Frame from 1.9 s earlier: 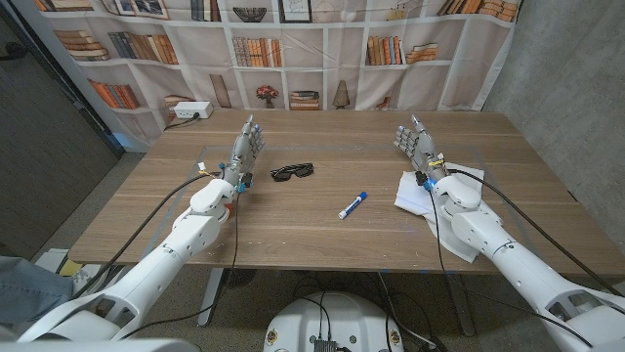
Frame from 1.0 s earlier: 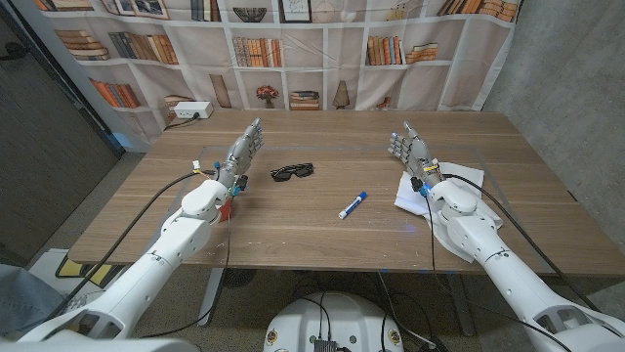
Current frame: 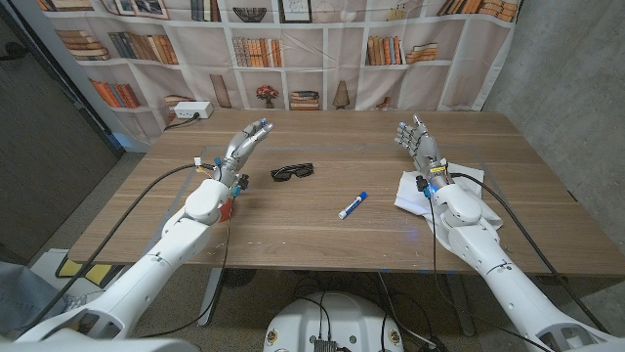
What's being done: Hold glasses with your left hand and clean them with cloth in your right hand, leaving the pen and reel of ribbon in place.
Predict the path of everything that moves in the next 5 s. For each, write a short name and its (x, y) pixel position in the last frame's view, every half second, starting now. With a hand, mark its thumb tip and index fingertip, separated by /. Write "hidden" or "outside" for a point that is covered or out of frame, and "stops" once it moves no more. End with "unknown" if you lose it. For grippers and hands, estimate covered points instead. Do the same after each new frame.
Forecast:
left robot hand: (271, 125)/(264, 120) (275, 128)/(262, 118) (278, 132)/(263, 117) (280, 137)/(267, 119) (281, 141)/(269, 122) (281, 144)/(271, 125) (279, 148)/(275, 128) (277, 151)/(278, 132) (279, 156)/(282, 138) (284, 162)/(288, 147) (286, 166)/(291, 154)

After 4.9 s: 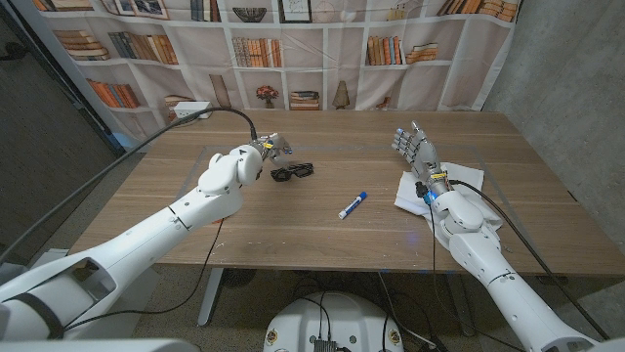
black sunglasses: (292, 172) (292, 172) (292, 172) (292, 172) (292, 172) (292, 172) (293, 172) (295, 171) (296, 165) (304, 155) (315, 142)
left robot hand: (286, 165)/(291, 153) (286, 168)/(292, 157) (285, 171)/(289, 162) (285, 172)/(289, 163) (284, 173)/(288, 165) (284, 173)/(288, 165) (285, 173)/(288, 165) (287, 172)/(289, 165) (290, 168)/(292, 160) (296, 159)/(299, 152) (305, 150)/(307, 142)

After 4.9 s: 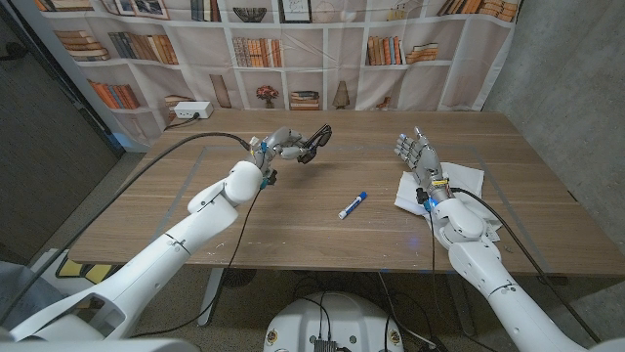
black sunglasses: (314, 144) (316, 135) (319, 127) (327, 122) (335, 119) (339, 119) (342, 118) (345, 119) (347, 121) stops
left robot hand: (304, 152)/(306, 144) (311, 144)/(314, 136) (319, 137)/(321, 130) (328, 133)/(329, 126) (337, 130)/(336, 123) (340, 130)/(339, 123) (343, 129)/(342, 122) (345, 130)/(345, 123) (348, 132)/(347, 125) stops
right robot hand: (416, 127)/(402, 135) (420, 126)/(406, 134) (426, 125)/(411, 133) (437, 123)/(422, 129) (444, 127)/(434, 130) (443, 138)/(441, 138) (442, 149)/(448, 146) (434, 164)/(448, 154) (424, 180)/(446, 161) (415, 196)/(444, 168) (413, 205)/(444, 176)

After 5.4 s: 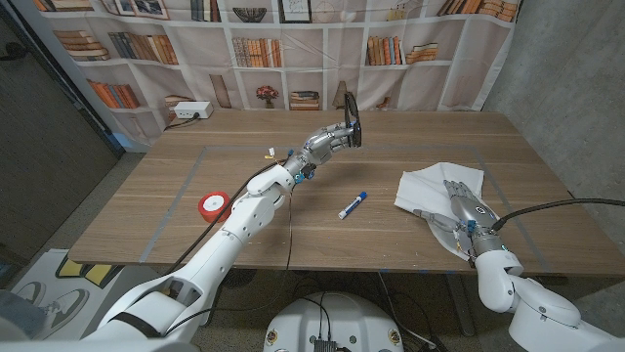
white cloth: (448, 205) (448, 205) (449, 204) (449, 202) (448, 198) (448, 198) (448, 198) (448, 199) (448, 200) (454, 195) (454, 190)
right robot hand: (414, 211)/(444, 181) (418, 218)/(447, 188) (420, 216)/(447, 190) (422, 212)/(448, 191) (429, 203)/(449, 189) (433, 200)/(446, 191) (437, 202)/(443, 190) (442, 201)/(444, 189) (447, 199)/(444, 188) (456, 191)/(455, 177) (458, 182)/(459, 169)

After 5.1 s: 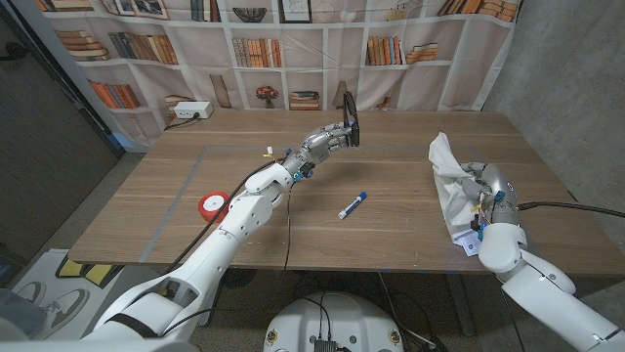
black sunglasses: (351, 119) (354, 122) (358, 125) (364, 130) (367, 134) (369, 136) (378, 140) (387, 142) (388, 142) (388, 142) (391, 148)
white cloth: (454, 190) (448, 179) (440, 169) (428, 163) (415, 158) (406, 153) (403, 148) stops
left robot hand: (351, 131)/(351, 124) (354, 134)/(354, 127) (359, 137)/(359, 130) (365, 140)/(365, 134) (368, 144)/(368, 138) (369, 145)/(370, 139) (378, 147)/(379, 142) (386, 149)/(386, 144) (387, 149)/(387, 144) (387, 149)/(387, 144) (389, 154)/(390, 149)
right robot hand: (458, 181)/(459, 167) (456, 170)/(457, 156) (453, 160)/(453, 146) (443, 153)/(443, 139) (430, 148)/(430, 134) (421, 143)/(420, 130) (416, 139)/(413, 125) (413, 137)/(410, 123) (412, 140)/(409, 126) (410, 142)/(407, 128) (408, 137)/(405, 123)

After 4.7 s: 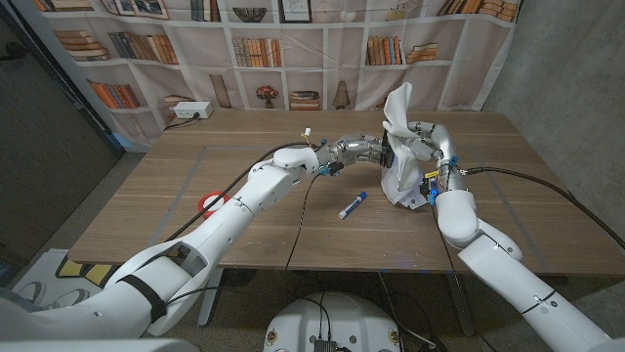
white cloth: (402, 150) (404, 144) (405, 146) (406, 151) (404, 146) (402, 142) (401, 145) (401, 147) (401, 140) stops
right robot hand: (409, 142)/(406, 128) (409, 135)/(406, 121) (412, 136)/(409, 124) (414, 142)/(411, 129) (412, 136)/(408, 123) (409, 132)/(405, 119) (408, 134)/(405, 121) (408, 137)/(405, 124) (407, 130)/(404, 116) (409, 122)/(406, 108) (408, 123)/(405, 110)

